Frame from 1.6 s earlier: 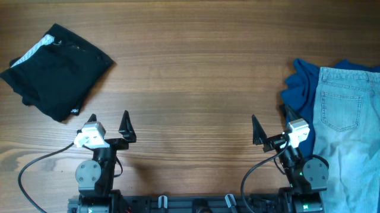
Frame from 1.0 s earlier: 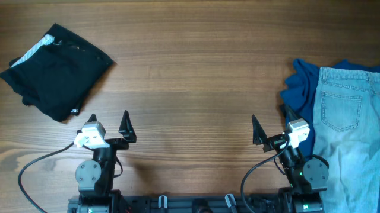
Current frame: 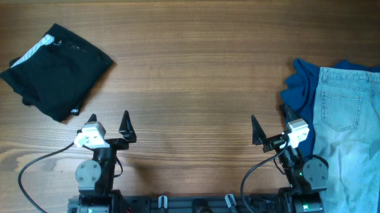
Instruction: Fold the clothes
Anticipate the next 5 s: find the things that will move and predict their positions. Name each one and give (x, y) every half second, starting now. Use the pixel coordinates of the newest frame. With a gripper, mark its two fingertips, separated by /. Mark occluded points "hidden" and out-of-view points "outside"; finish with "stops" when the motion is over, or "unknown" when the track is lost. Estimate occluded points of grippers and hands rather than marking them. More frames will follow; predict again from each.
light blue denim shorts: (353, 141) (353, 141) (353, 141) (353, 141) (353, 142) (354, 142) (354, 143) (354, 143) (356, 140) (309, 121) (234, 97)
robot's left gripper: (96, 115)/(125, 112) (73, 101)/(108, 96) (79, 83)/(113, 74) (93, 84)/(124, 77) (93, 84)/(124, 76) (93, 85)/(124, 77) (93, 85)/(124, 77) (93, 86)/(125, 78) (93, 87)/(125, 79) (93, 90)/(125, 82) (58, 80)/(97, 70)
robot's right gripper: (252, 116)/(284, 107) (255, 106)/(284, 102) (269, 47)/(300, 52) (317, 73)/(334, 85) (324, 89)/(329, 91) (338, 96)/(339, 96) (326, 89)/(337, 95) (339, 86)/(340, 86) (332, 88)/(332, 88) (274, 28)/(275, 28) (167, 77)/(189, 65)

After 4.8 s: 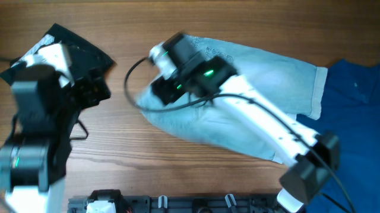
light blue denim shorts: (236, 98) (231, 97) (226, 96) (221, 96) (203, 87) (185, 79) (175, 73) (175, 74) (176, 77) (178, 84) (180, 90)
robot's left gripper: (61, 81)/(100, 71) (120, 53)/(146, 49) (178, 50)/(197, 57) (163, 50)/(163, 50) (107, 43)/(124, 39) (87, 55)/(115, 47) (81, 109)/(109, 95) (102, 121)/(114, 115) (111, 121)/(111, 120) (112, 124)/(112, 124) (112, 137)/(112, 137)
robot's right gripper: (151, 91)/(169, 76) (238, 40)/(265, 39) (240, 58)/(266, 60) (239, 61)/(265, 63) (251, 82)/(269, 86) (290, 96)/(291, 96) (265, 84)/(278, 90) (250, 107)/(267, 113) (243, 114)/(254, 120) (247, 116)/(247, 116) (290, 106)/(290, 106)

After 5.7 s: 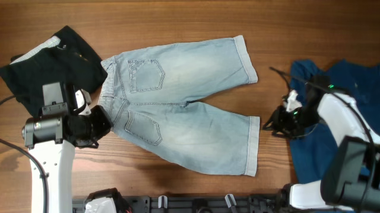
light blue denim shorts: (184, 104) (184, 99) (184, 94) (184, 95) (183, 96) (182, 96) (183, 94) (183, 93) (182, 92) (180, 92) (177, 95)
robot's left gripper: (109, 126)/(110, 125) (109, 124)/(110, 123) (108, 115)/(108, 114) (107, 112)/(108, 112) (107, 112)/(108, 112) (107, 112)/(107, 111) (107, 112)/(108, 111) (107, 111)/(108, 111) (106, 111)/(108, 110) (108, 116)/(109, 116) (102, 125)/(102, 125)
robot's right gripper: (263, 129)/(271, 134) (254, 106)/(254, 107) (249, 115)/(263, 125) (238, 145)/(248, 155) (237, 147)/(244, 155) (236, 155)/(236, 155) (249, 121)/(264, 130) (237, 143)/(250, 153) (240, 143)/(240, 143) (252, 120)/(252, 120) (286, 88)/(286, 88)

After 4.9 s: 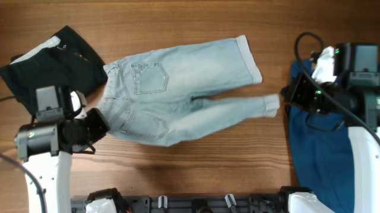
light blue denim shorts: (177, 92) (176, 114) (176, 116) (179, 107) (183, 102) (184, 105) (184, 106) (183, 100) (181, 91) (180, 82) (178, 81)
robot's left gripper: (104, 128)/(104, 127) (99, 121)/(99, 121) (98, 117)/(99, 117) (97, 113)/(98, 113) (119, 107)/(120, 107) (122, 105)/(122, 105) (122, 105)/(122, 105) (121, 108)/(121, 108) (101, 117)/(102, 116) (102, 69)/(102, 69) (99, 77)/(118, 67)
robot's right gripper: (282, 92)/(283, 92) (258, 114)/(272, 120) (233, 149)/(248, 157) (248, 122)/(248, 122) (250, 125)/(265, 136) (236, 163)/(250, 170) (237, 165)/(238, 165) (244, 144)/(244, 144) (265, 100)/(266, 100) (250, 74)/(251, 74) (240, 68)/(257, 77)

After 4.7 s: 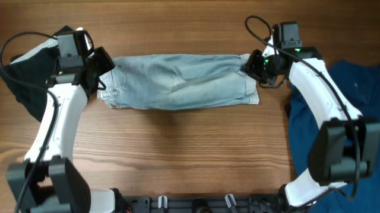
robot's left gripper: (100, 62)/(108, 57) (100, 91)/(117, 82) (104, 97)/(117, 92) (108, 95)/(108, 95) (107, 96)/(109, 95) stops
robot's right gripper: (240, 66)/(249, 72) (252, 81)/(264, 87) (244, 88)/(244, 88) (246, 96)/(264, 102) (250, 75)/(257, 77) (242, 66)/(243, 66) (238, 58)/(248, 61) (248, 86)/(253, 87) (242, 78)/(252, 80) (240, 78)/(247, 80) (244, 68)/(244, 68)

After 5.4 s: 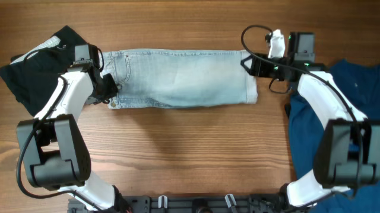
light blue denim shorts: (179, 78) (179, 78) (179, 78) (178, 78) (178, 78) (178, 78) (183, 79) (191, 80) (194, 81) (182, 77) (160, 69)
robot's left gripper: (104, 97)/(111, 94) (104, 97)/(112, 94) (105, 97)/(113, 93) (104, 96)/(114, 92) (102, 104)/(118, 98) (91, 106)/(112, 96) (92, 109)/(112, 98) (101, 92)/(124, 81) (127, 84)/(139, 81) (114, 89)/(115, 88) (146, 59)/(147, 59)
robot's right gripper: (242, 63)/(256, 64) (247, 60)/(259, 62) (244, 55)/(244, 55) (244, 45)/(258, 47) (254, 70)/(271, 77) (243, 86)/(260, 91) (255, 93)/(255, 93) (270, 93)/(283, 102) stops

